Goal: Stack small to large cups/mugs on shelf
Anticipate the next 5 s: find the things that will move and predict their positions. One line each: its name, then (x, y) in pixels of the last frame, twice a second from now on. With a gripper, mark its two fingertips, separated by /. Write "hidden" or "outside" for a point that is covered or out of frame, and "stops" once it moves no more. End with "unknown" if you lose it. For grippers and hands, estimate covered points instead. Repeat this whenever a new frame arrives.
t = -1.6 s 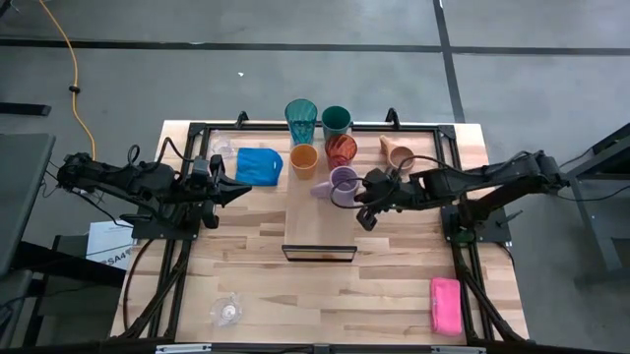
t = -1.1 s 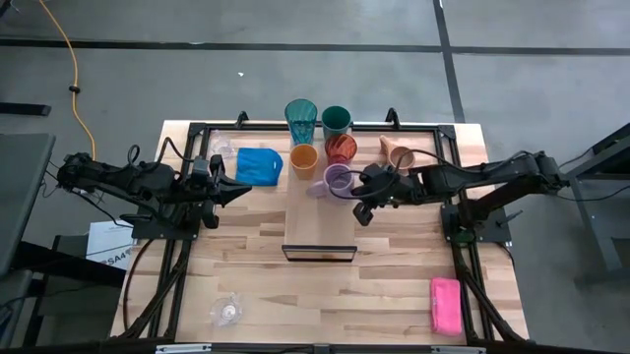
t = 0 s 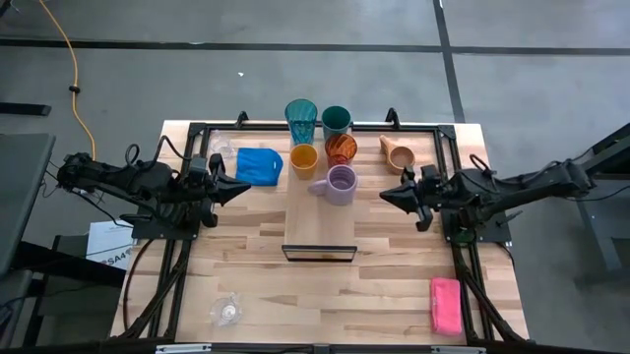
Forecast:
clear plastic mug: (222, 150) (222, 150) (222, 150) (222, 150) (222, 150) (222, 150) (222, 150) (219, 149) (219, 147) hidden (236, 141)
robot's left gripper: (251, 186)/(251, 186) (251, 186)/(251, 186) (247, 161)/(249, 163) (224, 152)/(236, 157) (224, 144)/(236, 147) (224, 146)/(235, 149) (225, 147)/(232, 150) (228, 149)/(229, 149) (228, 139)/(228, 139) (227, 121)/(227, 121) (242, 144)/(242, 144)

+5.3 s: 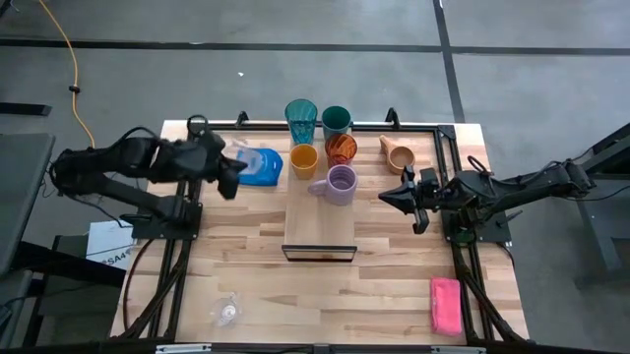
clear plastic mug: (245, 158) (262, 196) (265, 205) (262, 198) (264, 201) (270, 199) (278, 195) (285, 197) (293, 199) stops
robot's left gripper: (247, 165)/(247, 165) (254, 206)/(254, 206) (256, 216)/(256, 216) (251, 210)/(251, 210) (252, 213)/(252, 213) (253, 212)/(253, 212) (277, 204)/(277, 204) (296, 211)/(296, 211) (299, 212)/(299, 212) (300, 212)/(300, 212) (299, 205)/(302, 215)
robot's right gripper: (378, 196)/(378, 196) (379, 195)/(379, 195) (386, 195)/(386, 195) (365, 215)/(365, 215) stops

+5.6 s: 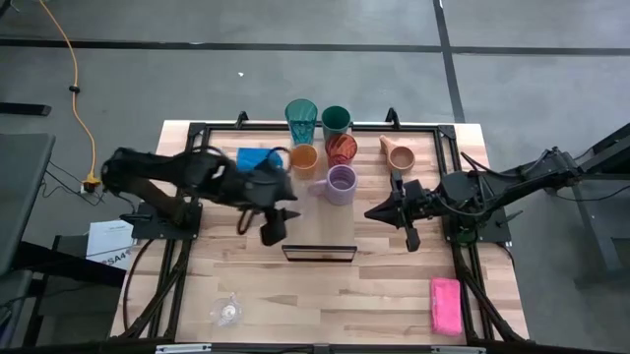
clear plastic mug: (226, 311) (226, 311) (226, 311) (226, 311) (226, 311) (226, 311) (226, 311) (226, 310) (225, 309) (242, 286) (271, 248)
robot's left gripper: (297, 199)/(300, 213) (267, 224)/(267, 235) (268, 219)/(265, 232) (266, 185)/(263, 197) (265, 188)/(263, 199) (242, 262)/(242, 272) (224, 286)/(226, 297) (219, 295)/(221, 306) (221, 295)/(222, 304) (222, 298)/(222, 298) (262, 248)/(262, 248)
robot's right gripper: (365, 216)/(365, 216) (365, 215)/(365, 215) (364, 197)/(364, 197) stops

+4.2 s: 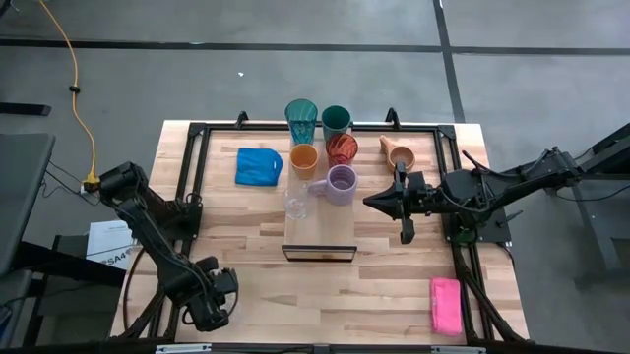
clear plastic mug: (224, 309) (253, 271) (280, 230) (293, 201) (302, 223) (320, 269) (351, 298) (358, 304) (355, 295) (359, 295) (355, 312)
robot's left gripper: (222, 299)/(222, 300) (229, 288)/(229, 288) (281, 215)/(281, 215) (292, 197)/(292, 197) (293, 200)/(293, 200) (313, 257)/(313, 257) (346, 291)/(346, 291) (354, 295)/(354, 295) (352, 286)/(352, 286) (354, 286)/(354, 286) (350, 310)/(350, 310)

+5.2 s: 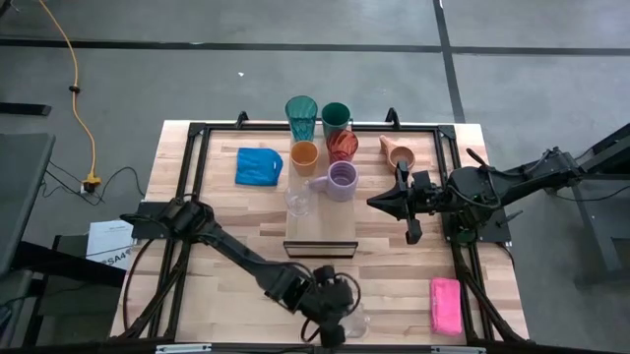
clear plastic mug: (353, 321) (352, 307) (344, 300) stops
robot's left gripper: (349, 310)/(349, 310) (348, 300)/(348, 300) (340, 294)/(340, 294) (340, 291)/(341, 293) (339, 285)/(343, 295) (336, 278)/(338, 301) (291, 235)/(294, 257) (247, 184)/(242, 203) (229, 176)/(223, 190) (229, 174)/(223, 186) (230, 173)/(224, 184)
robot's right gripper: (367, 203)/(367, 203) (367, 203)/(367, 203) (367, 203)/(367, 203) (367, 203)/(367, 202) (367, 203)/(367, 202) (367, 203)/(367, 202) (367, 203)/(367, 203) (367, 203)/(367, 203) (367, 204)/(367, 204) (380, 276)/(381, 272) (356, 298)/(369, 296)

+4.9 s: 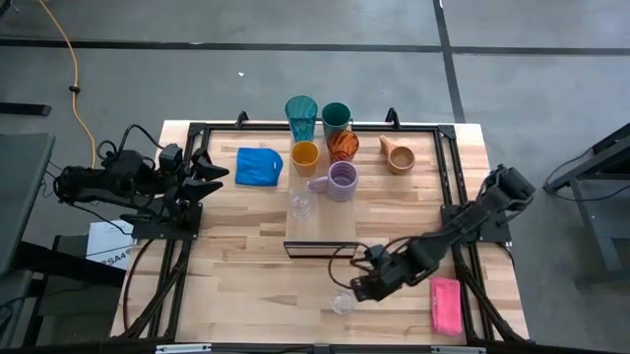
clear plastic mug: (344, 300) (344, 300) (344, 300) (344, 300) (351, 297) hidden (403, 241) (393, 198) (382, 195) (378, 197) (363, 203)
robot's left gripper: (230, 173)/(224, 184) (230, 173)/(224, 184) (230, 173)/(224, 184) (230, 173)/(224, 184) (230, 172)/(225, 183) (230, 172)/(225, 183) (240, 172)/(236, 183) (251, 181)/(248, 192) (227, 169)/(227, 170) stops
robot's right gripper: (364, 294)/(377, 290) (348, 301)/(362, 300) (351, 296)/(362, 297) (349, 294)/(357, 295) (358, 296)/(359, 296) (433, 283)/(433, 283) (409, 226)/(409, 226) (401, 184)/(401, 184) (383, 192)/(383, 192) (383, 194)/(383, 194) (374, 199)/(374, 199)

